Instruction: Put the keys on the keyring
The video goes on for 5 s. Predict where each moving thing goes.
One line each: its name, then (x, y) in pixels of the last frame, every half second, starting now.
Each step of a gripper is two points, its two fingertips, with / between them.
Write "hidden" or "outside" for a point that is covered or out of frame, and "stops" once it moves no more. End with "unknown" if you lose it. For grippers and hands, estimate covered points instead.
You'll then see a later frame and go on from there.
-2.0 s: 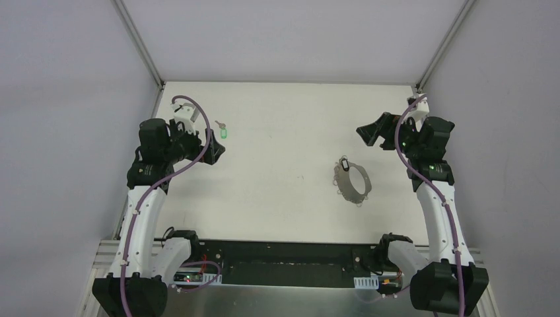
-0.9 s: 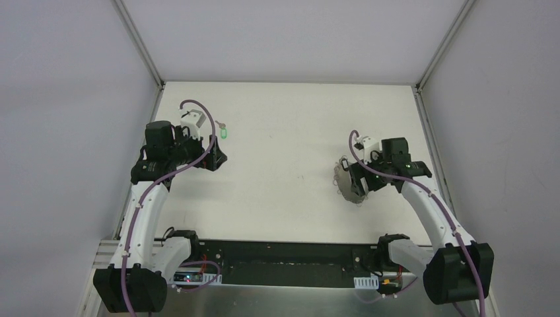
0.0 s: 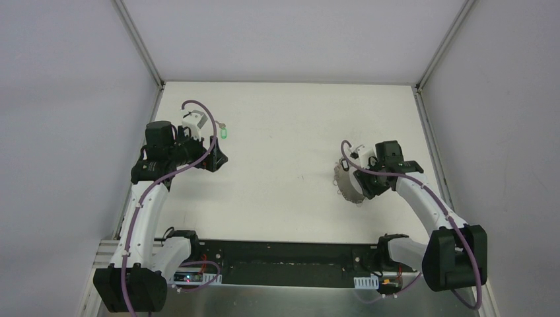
large metal keyring plate: (353, 181) (353, 181) (352, 181) (349, 178) (336, 170) (307, 160) (288, 175) (301, 171) (291, 174) (293, 175) (300, 173)
robot's left gripper: (206, 150)/(227, 157) (207, 150)/(227, 157) (207, 150)/(227, 157) (208, 150)/(227, 157) (223, 147)/(240, 159) (250, 138)/(263, 151) (281, 141)/(287, 150) (290, 151)/(292, 156) (295, 154)/(296, 156) stops
robot's right gripper: (365, 194)/(373, 188) (365, 198)/(370, 194) (364, 198)/(367, 196) (362, 192)/(362, 192) (339, 158)/(339, 158) (315, 151)/(315, 151) (297, 153)/(297, 153) stops

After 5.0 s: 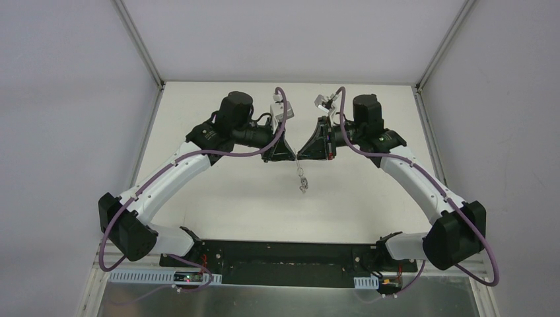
large metal keyring plate: (300, 173) (299, 176) (293, 178) (298, 182) (294, 177) (297, 168) (301, 160) (300, 162) (297, 167) (299, 163) (294, 171)
robot's left gripper: (296, 156)/(296, 156) (294, 161)/(294, 161) (297, 161)/(297, 161) (297, 165)/(297, 165) (294, 161)/(295, 163) (286, 145)/(289, 151) (294, 141)/(297, 145) (298, 143)/(300, 145) (302, 144)/(302, 144) (297, 148)/(297, 148) (291, 158)/(291, 158)
robot's right gripper: (297, 156)/(297, 156) (298, 160)/(298, 157) (299, 163)/(299, 160) (299, 165)/(299, 165) (297, 159)/(297, 159) (300, 149)/(300, 149) (302, 144)/(302, 144) (303, 141)/(303, 141) (303, 142)/(303, 142) (304, 147)/(303, 144) (304, 151)/(304, 147)

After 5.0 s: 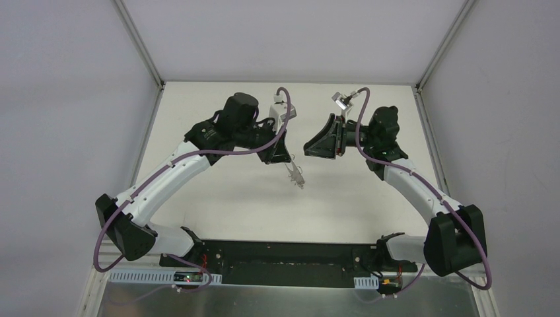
large metal keyring plate: (294, 172) (290, 176) (292, 184) (293, 183) (292, 179) (297, 176) stops
robot's right gripper: (304, 152)/(303, 147) (298, 158)/(297, 154) (296, 167)/(296, 167) (296, 167)/(296, 167) (296, 163)/(296, 163) (297, 160)/(297, 160) (298, 158)/(298, 158) (298, 160)/(298, 160) (300, 159)/(300, 157) (301, 160)/(301, 157) (298, 165)/(298, 162)

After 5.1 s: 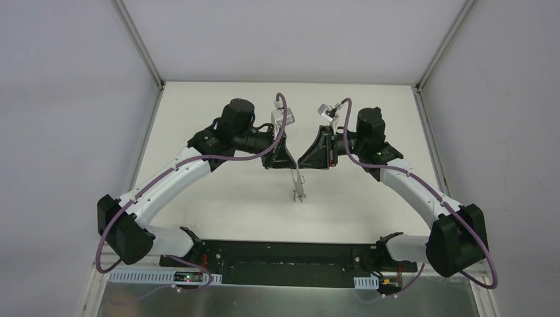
large metal keyring plate: (297, 180) (295, 180) (298, 179) (301, 175) (303, 174) (304, 174) (305, 172) stops
key with green tag: hidden hidden hidden hidden hidden (222, 130) (222, 130) (224, 130) (227, 132) (234, 141) (250, 154)
robot's left gripper: (297, 165)/(297, 165) (298, 165)/(298, 165) (298, 165)/(298, 165) (290, 155)/(294, 163) (234, 132)/(246, 134) (222, 127)/(234, 127) (222, 129)/(233, 125) (228, 129)/(237, 124) (232, 133)/(240, 128) (237, 142)/(244, 138) (259, 159)/(267, 157)
robot's right gripper: (298, 165)/(297, 163) (298, 166)/(298, 164) (298, 166)/(298, 166) (303, 161)/(303, 161) (307, 162)/(307, 162) (308, 161)/(308, 161) (309, 160)/(309, 160) (310, 159)/(310, 159) stops

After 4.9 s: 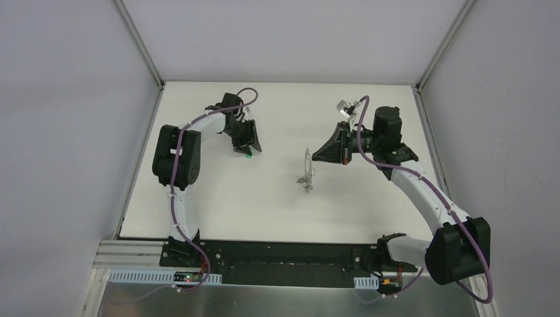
large metal keyring plate: (308, 170) (309, 170) (309, 171) (305, 172) (304, 174) (307, 174) (305, 173) (303, 173) (288, 175) (264, 189) (244, 189)
key with green tag: (247, 151) (260, 160) (267, 165) stops
robot's left gripper: (252, 154)/(261, 151) (271, 163)/(280, 164) (281, 144)/(286, 151) (296, 153)/(298, 160) (305, 153)/(306, 159) (307, 157)/(307, 159) (308, 158)/(308, 158) (305, 157)/(305, 157) (285, 165)/(285, 165) (259, 175)/(259, 175) (239, 177)/(239, 177)
robot's right gripper: (312, 157)/(312, 157) (314, 156)/(314, 156) (312, 158)/(312, 158) (309, 160)/(309, 160) (308, 159)/(308, 159) (308, 159)/(308, 159) (308, 159)/(308, 159) (310, 159)/(310, 155) (312, 150)/(315, 142) (292, 152)/(298, 144) (274, 157)/(280, 150)

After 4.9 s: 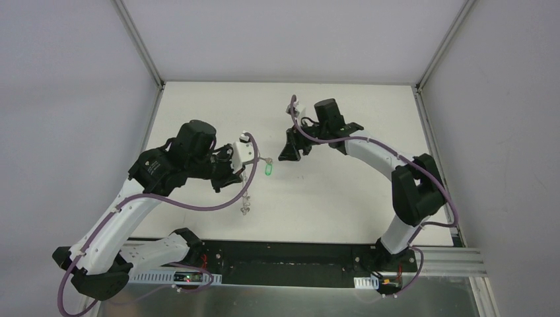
large metal keyring plate: (245, 190) (238, 186) (237, 185) (240, 186) (241, 187) (241, 187) (244, 185) (247, 179) stops
key with green tag: (267, 165) (267, 165) (267, 165) (267, 165) (267, 165) (268, 167) (275, 164) (293, 163) (306, 170) (314, 180) (315, 186)
robot's left gripper: (243, 179)/(243, 179) (233, 173)/(233, 173) (234, 173)/(234, 173) (235, 174)/(235, 174) (236, 174)/(236, 174) (238, 175)/(238, 175) (239, 176)/(239, 176) (243, 165)/(243, 165) stops
robot's right gripper: (279, 158)/(285, 150) (267, 159)/(274, 154) (268, 163)/(275, 160) (268, 162)/(273, 160) (269, 162)/(272, 162) (271, 162)/(271, 162) (279, 157)/(279, 157) (293, 157)/(293, 157) (306, 165)/(306, 165) (315, 177)/(315, 177) (313, 183)/(313, 183)

